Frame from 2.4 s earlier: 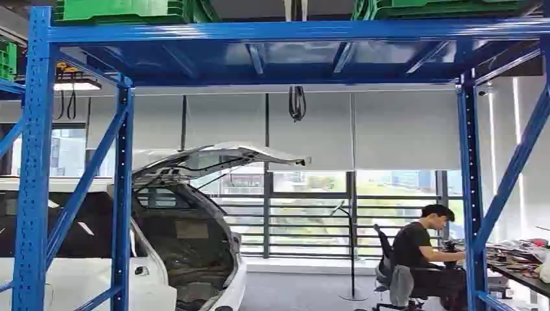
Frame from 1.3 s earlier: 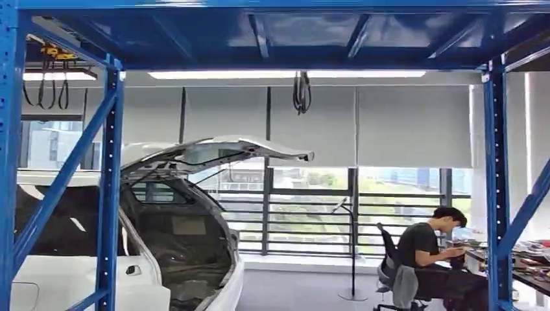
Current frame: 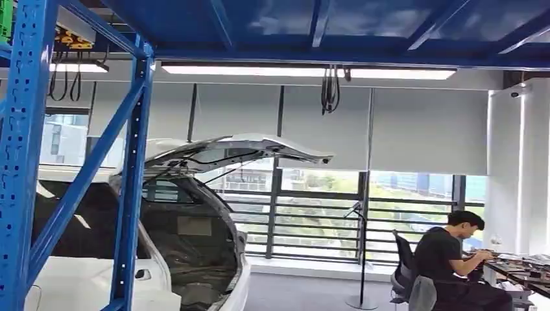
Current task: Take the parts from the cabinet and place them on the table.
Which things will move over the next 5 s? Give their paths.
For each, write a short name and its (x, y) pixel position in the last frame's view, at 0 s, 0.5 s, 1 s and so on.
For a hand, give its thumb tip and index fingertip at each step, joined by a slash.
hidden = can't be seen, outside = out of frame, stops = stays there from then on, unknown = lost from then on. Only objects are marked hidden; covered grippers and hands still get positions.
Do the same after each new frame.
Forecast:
black-shirted worker's hand: (489, 252)/(494, 255) (497, 259)/(503, 260) (531, 279)/(538, 280) (503, 270)/(509, 271) (457, 253)/(462, 255) (455, 253)/(460, 255) (453, 253)/(457, 255) stops

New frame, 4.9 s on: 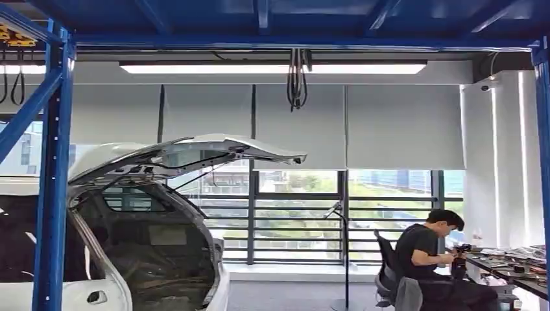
black-shirted worker's hand: (450, 254)/(455, 256) (450, 256)/(455, 258) (449, 257)/(454, 260) (448, 257)/(453, 261) (448, 256)/(452, 259) (448, 257)/(452, 261) (448, 258)/(453, 261) (449, 260)/(454, 263) (441, 254)/(446, 257) (482, 266)/(489, 267) (476, 263)/(483, 264)

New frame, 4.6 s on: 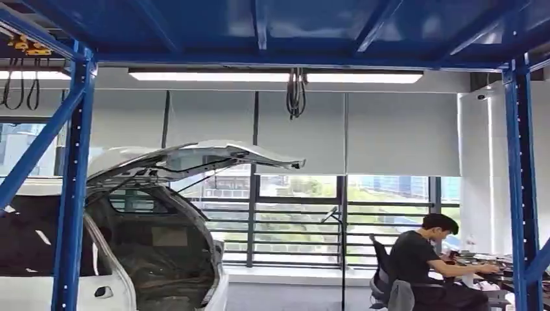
black-shirted worker's hand: (493, 269)/(500, 270) (472, 261)/(478, 263) (451, 254)/(457, 256) (430, 247)/(435, 249) (455, 245)/(460, 247) (480, 243)/(485, 244) outside outside outside outside outside

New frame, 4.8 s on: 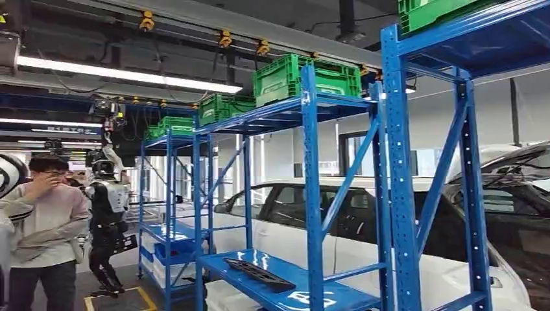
white-shirted worker's left hand: outside outside outside (177, 269)/(211, 276) (244, 256)/(274, 257) (316, 257)/(347, 260) (383, 262)/(418, 268) outside outside outside outside
white-shirted worker's right hand: outside outside outside (204, 212)/(221, 215) (269, 214)/(285, 218) (341, 216)/(358, 220) (411, 220)/(430, 225) outside outside outside outside

